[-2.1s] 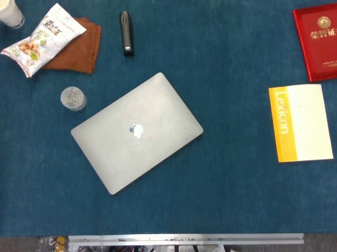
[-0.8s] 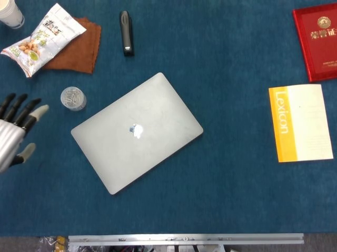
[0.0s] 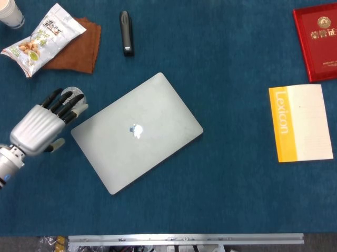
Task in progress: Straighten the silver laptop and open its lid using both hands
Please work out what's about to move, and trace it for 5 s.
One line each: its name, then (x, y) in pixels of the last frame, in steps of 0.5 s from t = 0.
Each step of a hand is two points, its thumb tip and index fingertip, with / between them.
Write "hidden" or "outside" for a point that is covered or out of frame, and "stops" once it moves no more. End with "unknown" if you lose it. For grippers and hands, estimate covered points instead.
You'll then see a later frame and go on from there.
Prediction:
silver laptop: (137, 133) (137, 133) (137, 133) (137, 133) (137, 133) (140, 133) (149, 131) (158, 129) stops
left robot hand: (63, 140)/(87, 106) (71, 138)/(95, 105) (64, 139)/(88, 108) (67, 141)/(91, 111) (71, 141)/(96, 112) (78, 139)/(104, 111) (88, 137)/(116, 109) (95, 135)/(124, 108) (88, 131)/(115, 102) (59, 125)/(79, 89) outside

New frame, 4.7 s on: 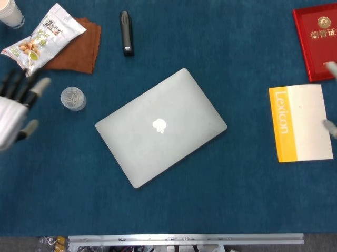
silver laptop: (161, 128) (161, 128) (161, 128) (161, 128) (161, 128) (161, 128) (161, 128) (163, 130) (167, 132) stops
right robot hand: (324, 122)/(327, 64) (263, 120)/(249, 73) (222, 118)/(212, 70) (192, 107)/(185, 64) (168, 99)/(164, 59) (153, 99)/(148, 62) (152, 100)/(146, 63) (160, 101)/(154, 64) (171, 106)/(165, 68) (180, 108)/(175, 69) (193, 97)/(189, 53)

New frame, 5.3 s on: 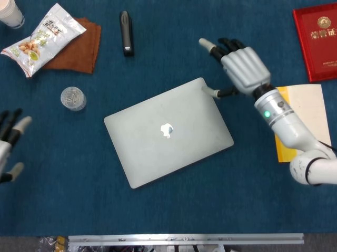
silver laptop: (168, 133) (168, 133) (168, 133) (168, 133) (168, 133) (168, 133) (168, 132) (167, 131) (166, 125) (167, 120) (168, 115)
left robot hand: (22, 164)/(30, 119) (63, 181)/(86, 141) (96, 184)/(117, 144) (121, 192)/(142, 153) (143, 194)/(166, 156) (147, 187)/(172, 152) (146, 186)/(171, 152) (142, 185)/(169, 152) (136, 175)/(162, 141) (134, 166)/(157, 131) (136, 160)/(158, 123)
right robot hand: (203, 88)/(201, 40) (224, 61)/(229, 5) (233, 56)/(241, 0) (244, 47)/(255, 0) (255, 43)/(268, 0) (262, 41)/(275, 0) (263, 41)/(277, 0) (265, 41)/(279, 0) (262, 43)/(275, 0) stops

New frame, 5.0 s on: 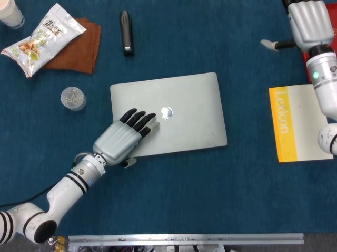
silver laptop: (168, 115) (171, 111) (172, 108) (172, 108) (172, 108) (172, 108) (172, 108) (172, 108) (172, 108) (172, 107) (171, 103)
left robot hand: (136, 160)/(158, 123) (137, 153)/(160, 117) (139, 149)/(162, 113) (124, 150)/(148, 113) (82, 137)/(98, 94) (12, 131)/(9, 82) outside outside outside outside outside
right robot hand: (262, 41)/(274, 0) (264, 40)/(278, 0) (265, 39)/(280, 0) (265, 46)/(275, 0) (267, 66)/(274, 2) (256, 96)/(256, 35) (205, 131)/(193, 81) (179, 148)/(158, 105) (169, 149)/(146, 110) (168, 146)/(145, 107) (167, 141)/(144, 107)

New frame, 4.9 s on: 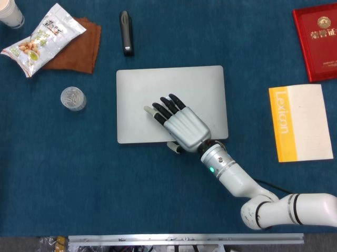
silver laptop: (172, 104) (169, 97) (167, 90) (167, 87) stops
black stapler: (126, 34) (126, 34) (127, 30) (128, 27) stops
left robot hand: outside outside outside outside (42, 167)/(64, 126) (65, 168)/(94, 132) (84, 165)/(115, 132) (96, 160)/(128, 130) (101, 155)/(132, 126) stops
right robot hand: (168, 143)/(145, 108) (162, 132)/(139, 105) (158, 119)/(134, 92) (158, 110)/(132, 82) (158, 106)/(131, 77) (158, 104)/(131, 75) (158, 103)/(131, 74) (159, 101)/(130, 73) (160, 99)/(131, 71) (164, 96)/(135, 67) (173, 88)/(144, 57)

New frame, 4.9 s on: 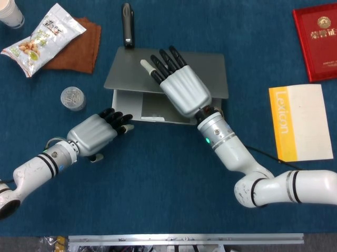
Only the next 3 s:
silver laptop: (167, 86) (168, 86) (169, 79) (170, 68) (170, 63) stops
left robot hand: (102, 156)/(133, 127) (103, 157)/(133, 127) (103, 157)/(134, 128) (103, 157)/(134, 127) (104, 156)/(135, 127) (94, 148)/(121, 115) (52, 137)/(69, 94)
right robot hand: (171, 92)/(142, 61) (182, 70)/(154, 38) (199, 41)/(177, 6) (210, 20)/(193, 2) (216, 10)/(202, 0) (219, 21)/(205, 0) (266, 44)/(254, 4)

